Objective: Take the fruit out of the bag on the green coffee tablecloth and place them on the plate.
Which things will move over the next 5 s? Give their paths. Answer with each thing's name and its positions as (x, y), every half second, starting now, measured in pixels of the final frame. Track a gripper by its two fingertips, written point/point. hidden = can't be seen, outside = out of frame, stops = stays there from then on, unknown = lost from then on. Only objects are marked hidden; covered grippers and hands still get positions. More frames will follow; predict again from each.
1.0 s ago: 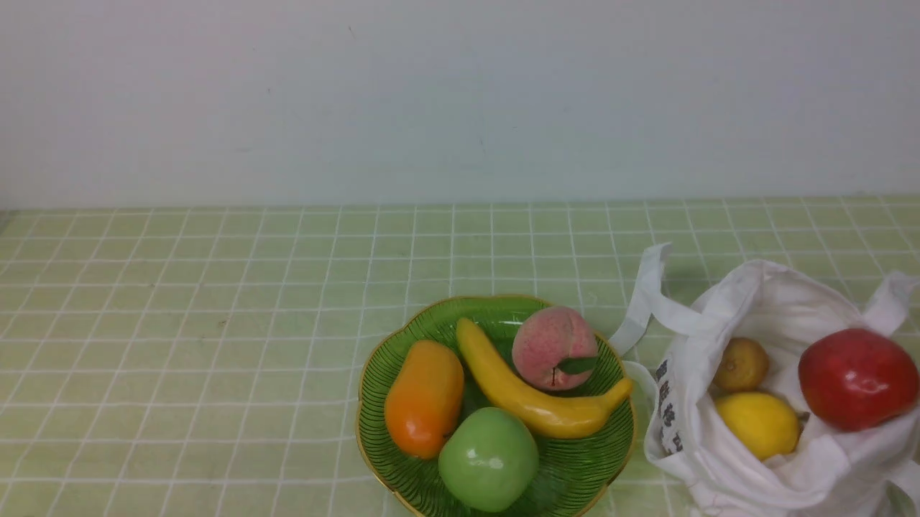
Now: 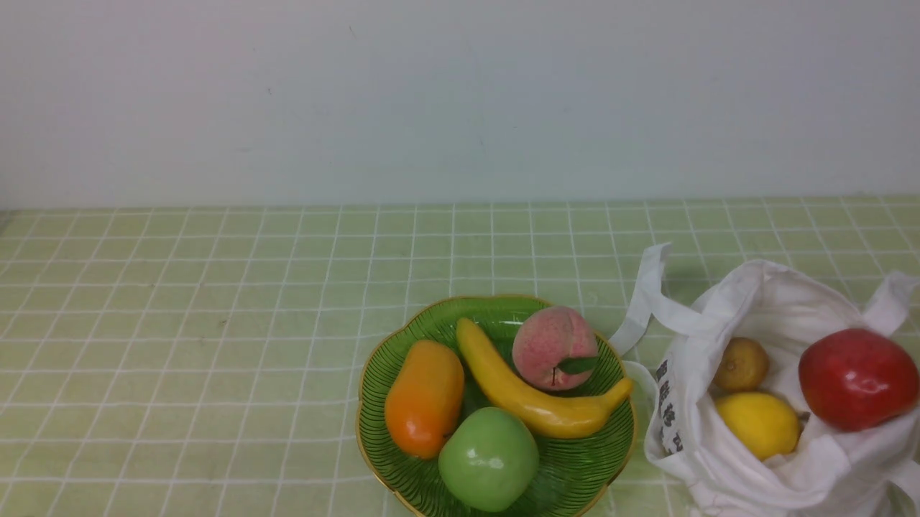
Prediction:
red apple: (858, 379) (858, 379) (858, 379) (858, 379) (858, 379) (858, 379) (856, 391) (855, 381) (797, 353) (584, 353) (506, 352)
robot's right gripper: outside outside outside outside (919, 343)/outside (857, 350)/outside (819, 379)/(916, 384) (827, 373)/(911, 376) (771, 321)/(852, 323) (542, 359)/(601, 330) (494, 343)/(562, 307)

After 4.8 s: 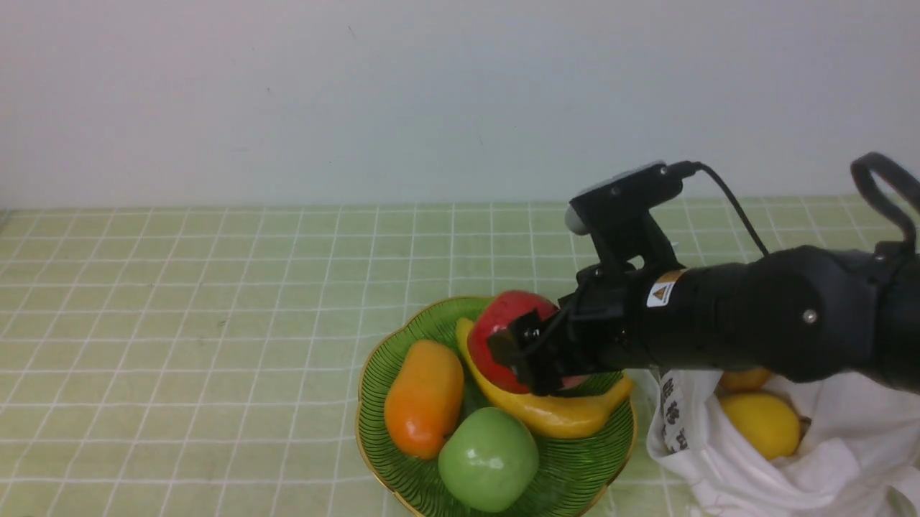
red apple: (519, 342) (485, 367) (479, 375) stops
green apple: (489, 458) (462, 465) (482, 472) stops
robot's right gripper: (498, 347)/(560, 313) (491, 354)/(557, 315) (773, 268)/(777, 265) outside (881, 383)/(881, 383) (877, 430)/(877, 430) outside outside outside outside outside

